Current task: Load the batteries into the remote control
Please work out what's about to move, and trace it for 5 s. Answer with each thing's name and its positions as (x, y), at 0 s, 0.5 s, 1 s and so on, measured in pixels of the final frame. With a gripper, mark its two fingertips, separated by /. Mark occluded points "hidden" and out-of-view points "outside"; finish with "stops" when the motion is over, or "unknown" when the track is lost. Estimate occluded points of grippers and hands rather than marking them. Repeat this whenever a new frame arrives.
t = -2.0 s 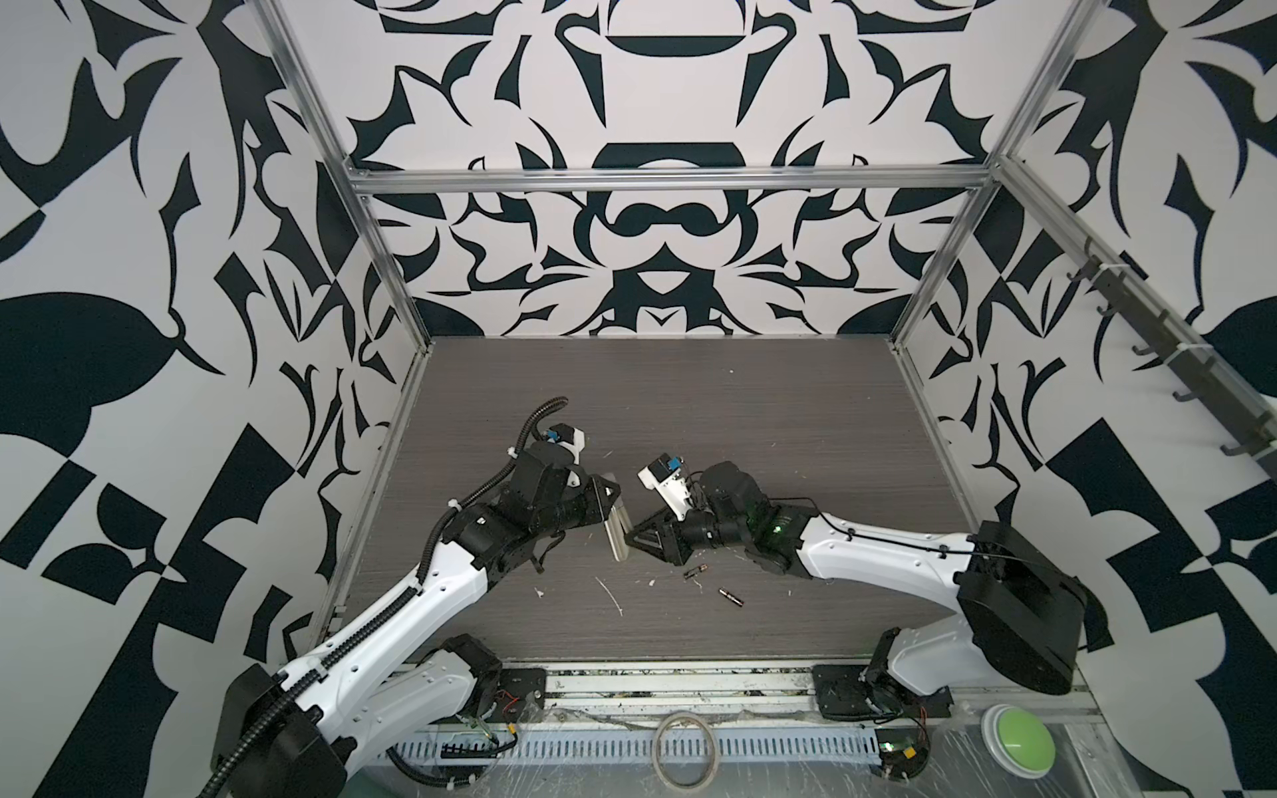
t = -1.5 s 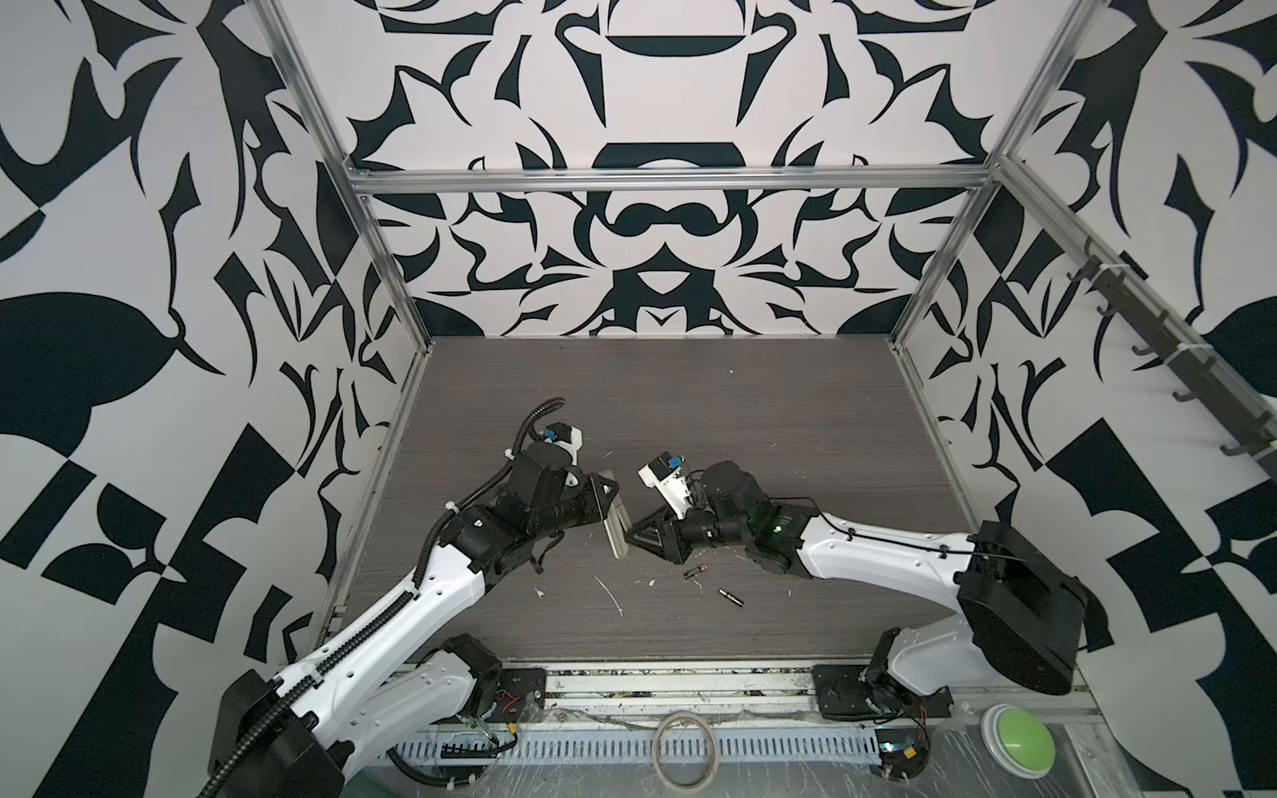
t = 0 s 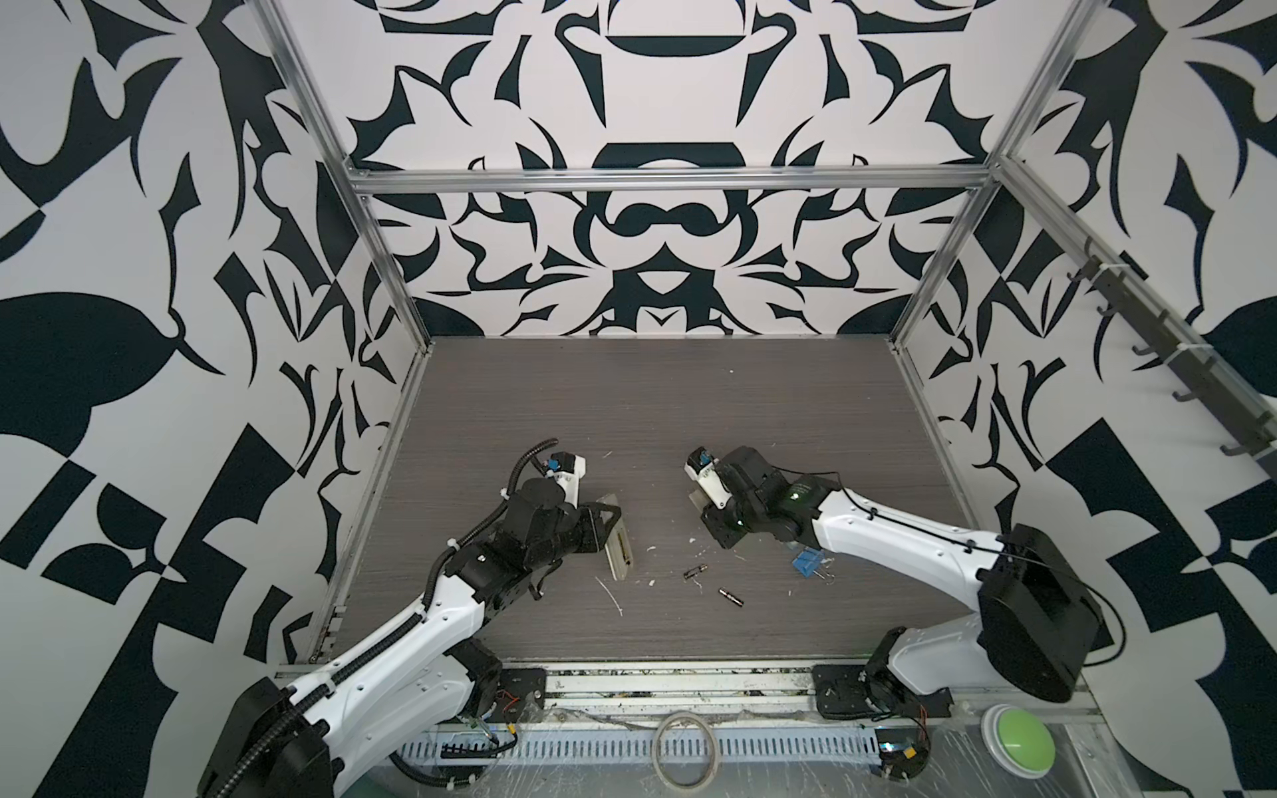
robot's right gripper: (704, 519)/(713, 512) (714, 528)/(722, 520) (713, 533)/(725, 522) (712, 533)/(737, 516) (724, 587)/(746, 572) (723, 603)/(741, 590) (725, 600)/(735, 592) (725, 598)/(732, 592) (723, 596)/(727, 593) (695, 575)/(698, 571) (672, 555)/(674, 551)

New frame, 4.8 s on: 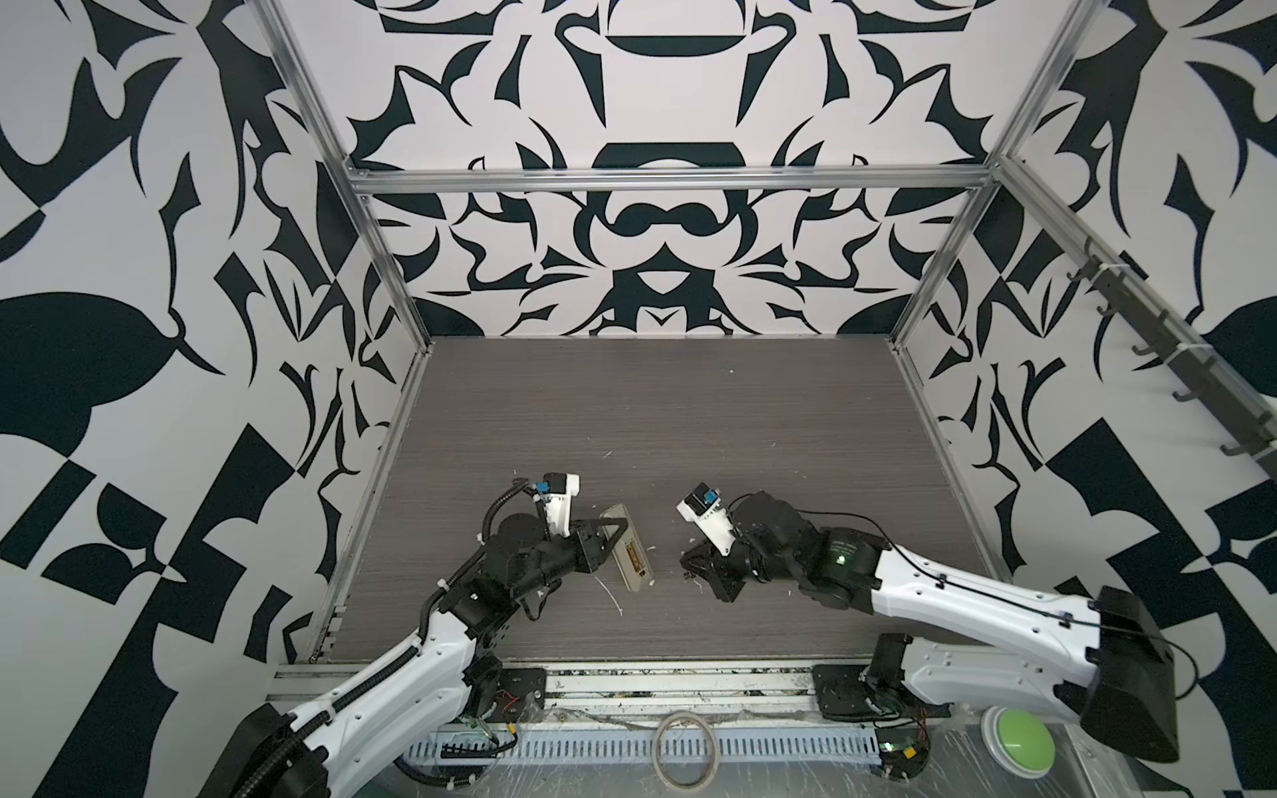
beige remote control: (629, 549) (632, 544) (632, 543) (632, 543) (631, 542) (630, 541) (629, 541) (629, 541) (629, 548) (629, 564) (627, 578)
small black battery: hidden (657, 547) (650, 547) (642, 547) (640, 549) (636, 549) (635, 549) (635, 549) (636, 557) (635, 575) (633, 590)
robot's left gripper: (619, 523)/(625, 523) (627, 516)/(633, 516) (627, 517)/(633, 517) (627, 517)/(633, 517) (627, 516)/(633, 516) (624, 516)/(630, 516) (623, 516)/(629, 516) (622, 516)/(628, 515) (623, 518)/(629, 517) (623, 535)/(630, 534) (625, 551)/(632, 550)
robot's right gripper: (683, 562)/(686, 559) (658, 551)/(660, 546) (644, 542)/(646, 538) (643, 543)/(645, 539) (640, 543)/(642, 539) (638, 544)/(640, 540) (636, 545)/(639, 540) (634, 550)/(640, 538) (641, 551)/(650, 535) (664, 566)/(672, 543) (662, 599)/(663, 575)

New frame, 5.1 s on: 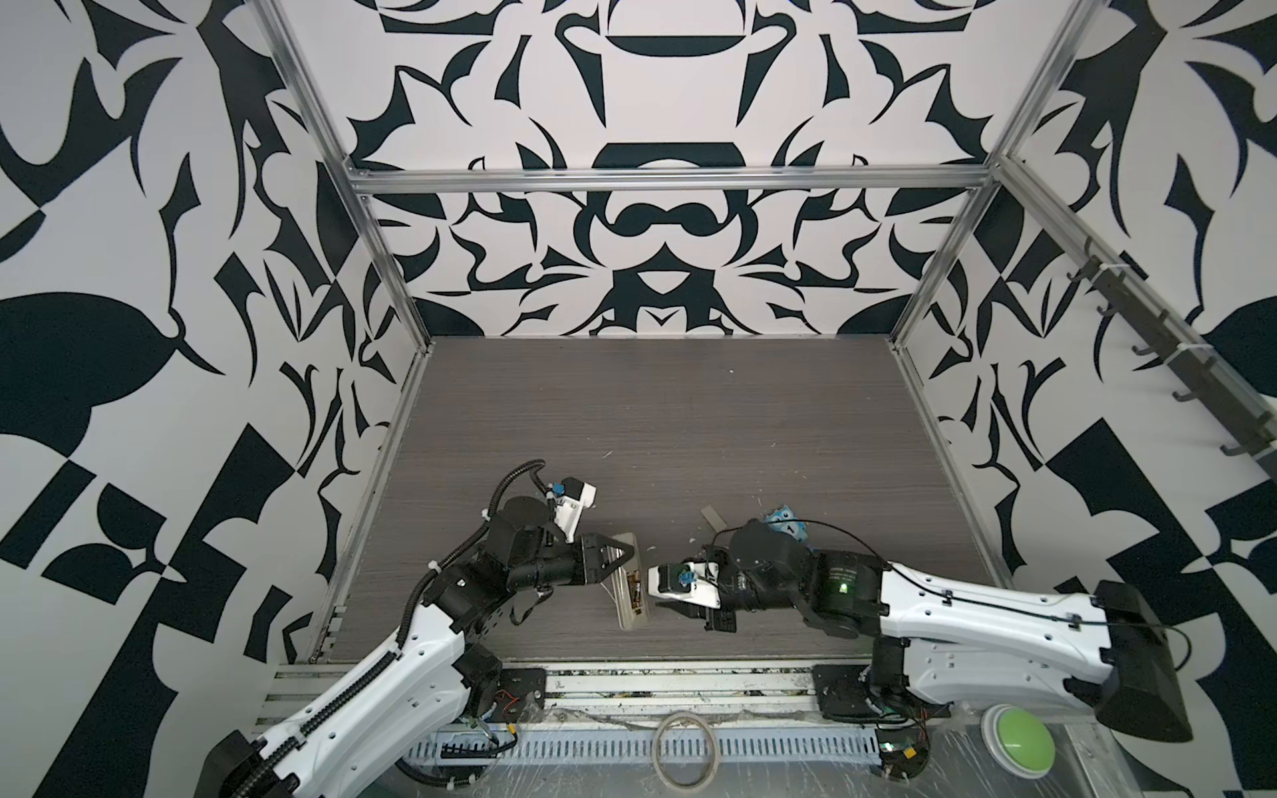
small black battery: (632, 593) (632, 602) (632, 604) (632, 604) (631, 606) (630, 609) (628, 611) (625, 615) (625, 619) (627, 614) (629, 598)
robot's right gripper: (658, 603)/(658, 581) (649, 597)/(649, 582) (643, 592)/(643, 579) (640, 592)/(640, 579) (637, 594)/(637, 583) (636, 595)/(635, 586) (633, 599)/(633, 593) (631, 603)/(631, 597) (630, 609)/(629, 603) (629, 609)/(627, 600) (640, 603)/(641, 583)

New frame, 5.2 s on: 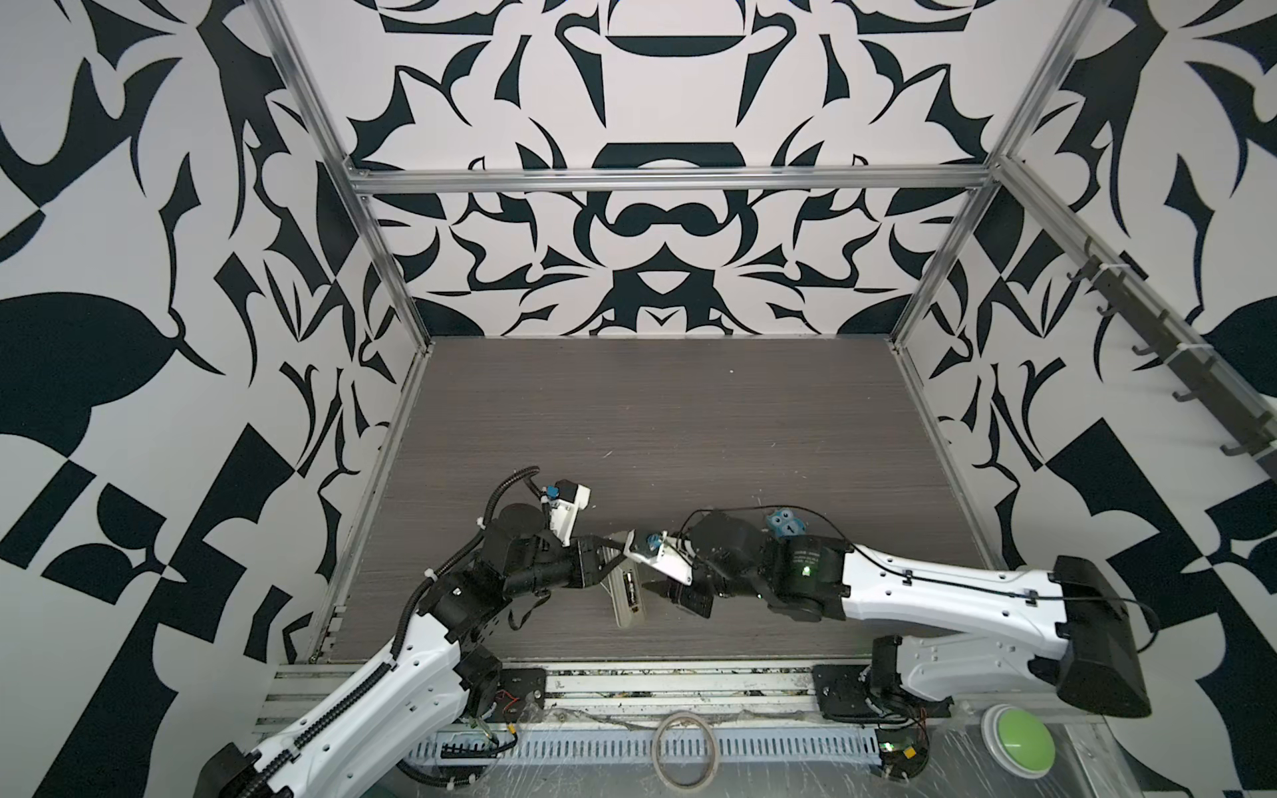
robot's right gripper: (645, 585)/(652, 556) (636, 585)/(651, 558) (631, 588)/(644, 568) (631, 582)/(638, 571) (629, 582)/(639, 567) (645, 577)/(663, 549) (686, 589)/(703, 553) (691, 594)/(699, 558) (693, 589)/(698, 560) stops

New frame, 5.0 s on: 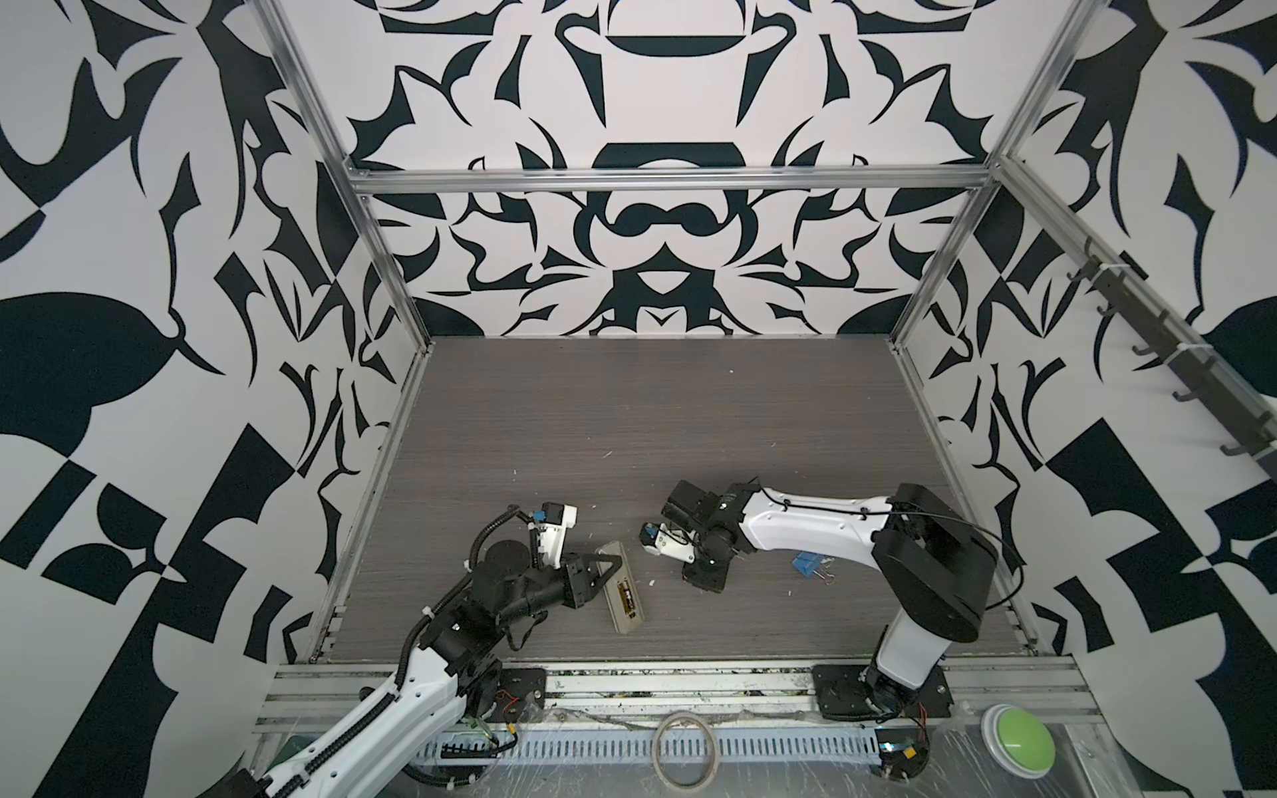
beige remote control: (620, 587) (623, 585) (620, 571) (620, 557) (617, 548) (615, 545) (615, 545) (613, 545) (613, 545) (618, 549) (625, 559)
small black battery: (625, 598) (626, 597) (626, 581) (628, 567) (625, 558) (623, 555) hidden hidden hidden hidden (631, 571)
robot's left gripper: (615, 561)/(620, 562) (614, 559)/(620, 560) (613, 545)/(619, 545) (612, 530)/(617, 531) (602, 522)/(607, 521) (601, 521)/(606, 520) (601, 521)/(606, 520) (600, 522)/(605, 521) (600, 522)/(605, 520) (604, 523)/(608, 521) (613, 532)/(616, 531)
robot's right gripper: (697, 581)/(701, 567) (704, 578)/(706, 570) (698, 571)/(699, 566) (664, 562)/(667, 557) (640, 565)/(643, 561) (633, 566)/(636, 562) (628, 564)/(631, 560) (626, 566)/(631, 559) (622, 571)/(632, 559) (625, 564)/(640, 544) (648, 570)/(663, 533)

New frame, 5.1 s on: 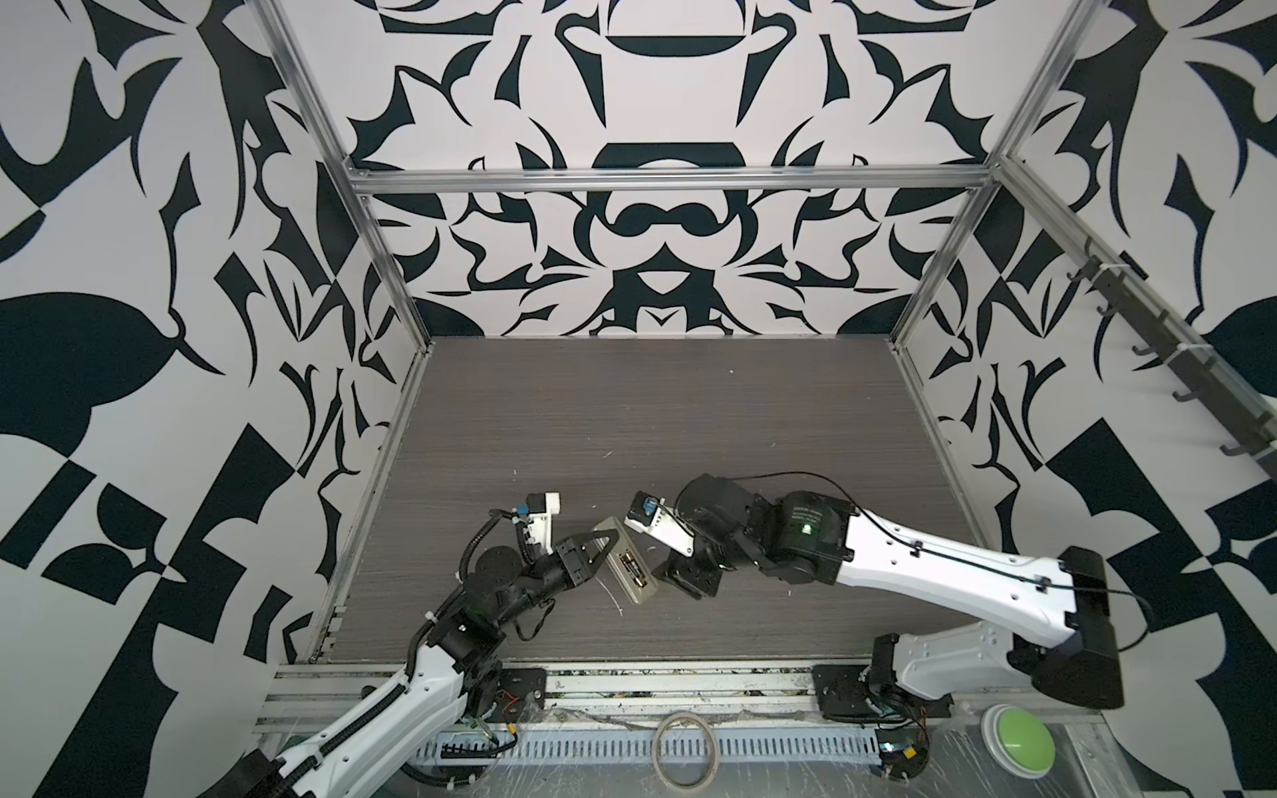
beige remote control: (626, 561) (628, 579) stops
small black battery: (631, 571) (632, 592) (636, 604) hidden hidden hidden hidden hidden hidden hidden hidden
small black battery: (638, 569) (638, 590) (642, 604) hidden hidden hidden hidden hidden hidden hidden hidden
robot's left gripper: (614, 537)/(617, 535) (619, 553)/(623, 551) (624, 565)/(628, 563) stops
robot's right gripper: (654, 575)/(669, 536) (658, 604)/(659, 562) (648, 616)/(645, 592) (647, 627)/(645, 610) (642, 621)/(641, 611) (647, 628)/(645, 617) (644, 624)/(642, 614) (645, 618)/(644, 609) (644, 613)/(643, 606) stops

